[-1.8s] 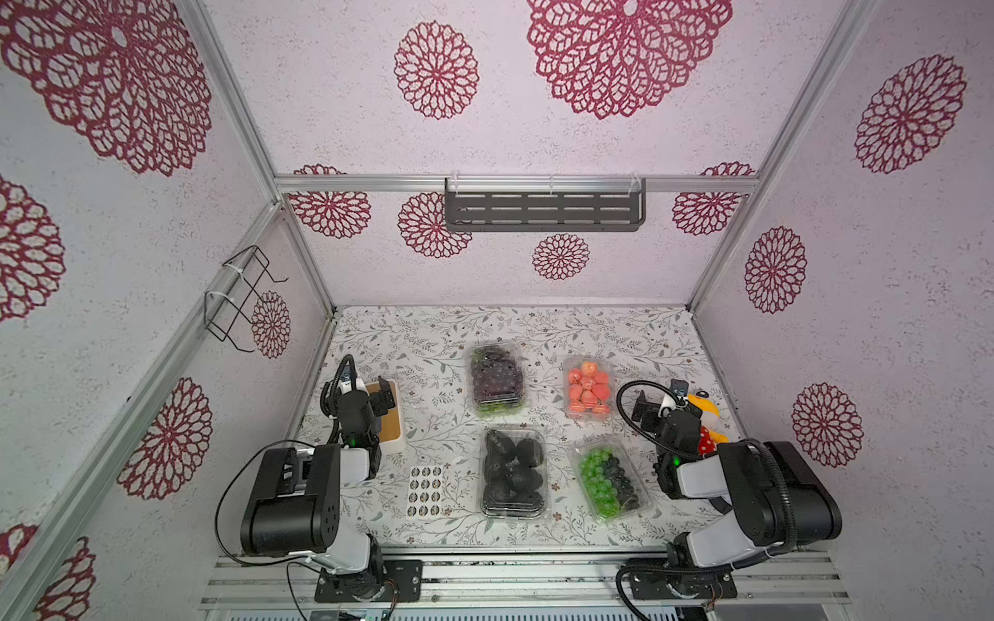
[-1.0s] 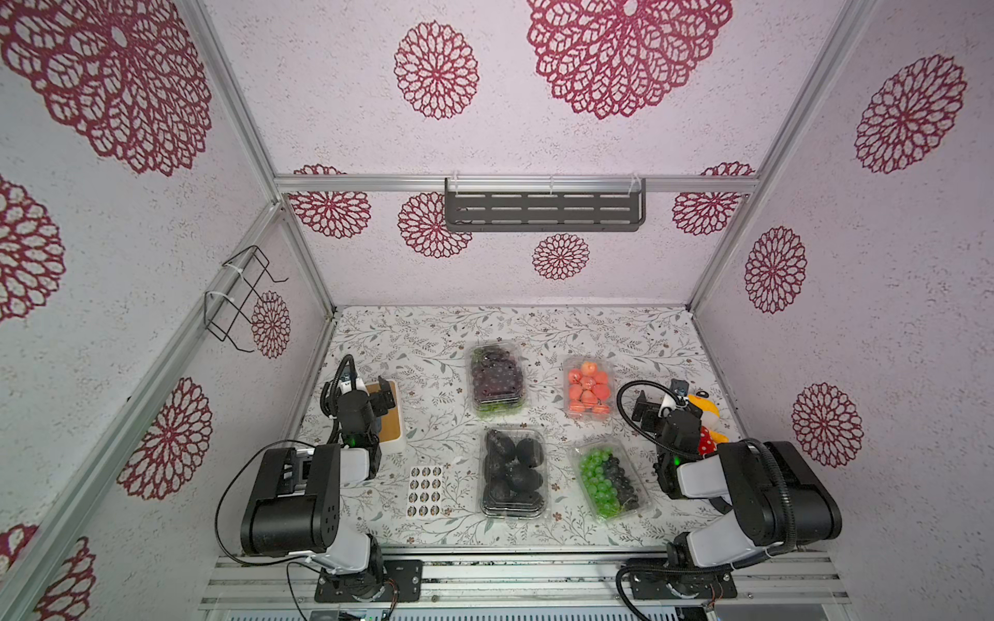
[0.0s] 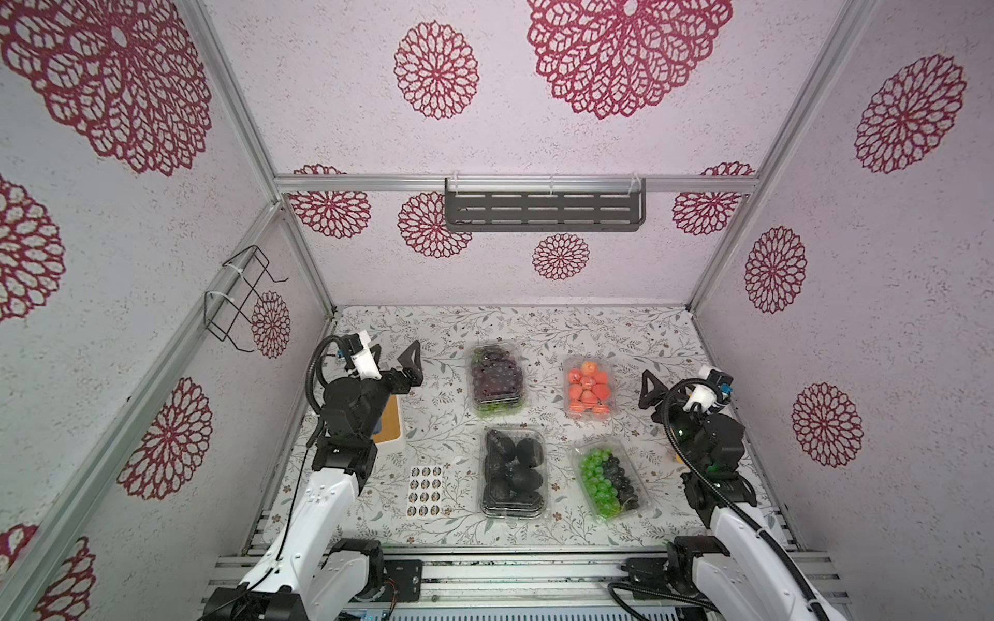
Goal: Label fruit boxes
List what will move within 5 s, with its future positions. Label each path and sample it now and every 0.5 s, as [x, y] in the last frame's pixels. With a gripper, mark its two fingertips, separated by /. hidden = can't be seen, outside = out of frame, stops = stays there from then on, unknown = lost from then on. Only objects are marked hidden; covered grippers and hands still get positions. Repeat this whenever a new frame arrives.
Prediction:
white sticker sheet with round labels: [426, 491] [426, 491] [426, 491] [426, 491] [426, 491] [426, 491] [427, 486] [430, 479] [447, 441] [463, 408] [467, 404]
robot's left gripper: [380, 348]/[417, 344] [418, 411]/[454, 397] [399, 488]/[440, 476] [409, 488]/[449, 477] [401, 496]/[441, 482] [411, 486]/[448, 475] [417, 484]/[442, 477] [436, 473]/[449, 470] [450, 427]/[463, 424] [467, 398]/[479, 396] [466, 395]/[479, 392]
robot's right gripper: [644, 373]/[679, 381] [587, 401]/[609, 393] [581, 406]/[602, 395] [581, 407]/[602, 397] [580, 407]/[602, 398] [582, 405]/[604, 396] [584, 409]/[606, 399] [579, 411]/[597, 403] [536, 440]/[550, 426] [480, 455]/[494, 439] [461, 433]/[472, 424]

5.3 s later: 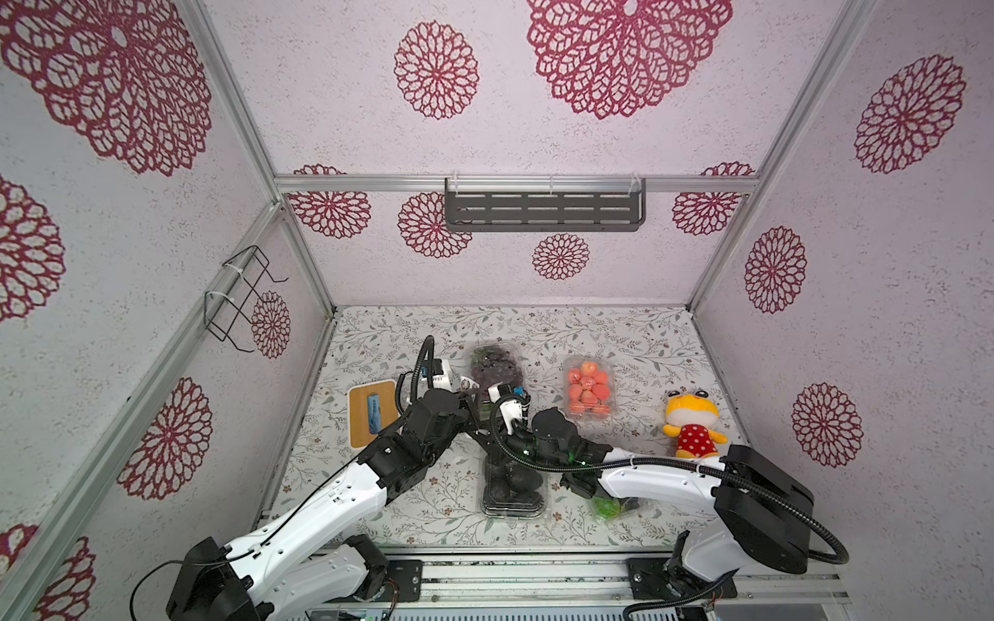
white sticker sheet with round labels: [467, 404] [508, 401] [528, 417] [534, 437] [537, 441] [532, 424] [529, 421] [527, 408] stops
robot's left gripper: [465, 395]/[479, 392] [464, 397]/[498, 404] [520, 412]/[533, 441] [528, 430]/[528, 431] [532, 429]/[532, 430] [527, 409]/[528, 410] [519, 395]/[522, 409] [511, 387]/[512, 402] [513, 395]/[513, 398] stops
robot's right gripper: [466, 427]/[467, 426] [511, 425]/[511, 425] [544, 457]/[544, 456] [544, 466]/[543, 465] [543, 451]/[545, 419] [537, 417]/[535, 409] [531, 404]/[531, 403] [528, 391]/[527, 390] stops

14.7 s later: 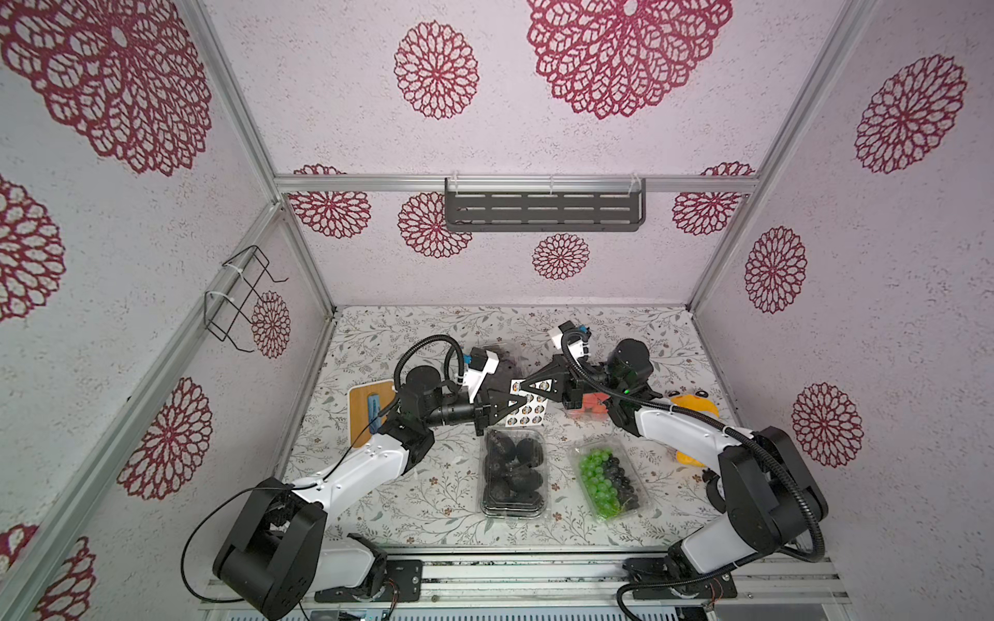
white sticker sheet with round labels: [527, 404] [524, 404] [520, 402] [513, 395] [511, 391] stops
robot's left gripper: [525, 400]/[525, 401] [528, 405]/[528, 405] [524, 400]/[524, 401] [513, 388]/[514, 388] stops
robot's right gripper: [521, 386]/[521, 386] [520, 389]/[518, 385] [523, 389]/[520, 373] [513, 376]/[526, 364] [505, 376]/[513, 370] stops

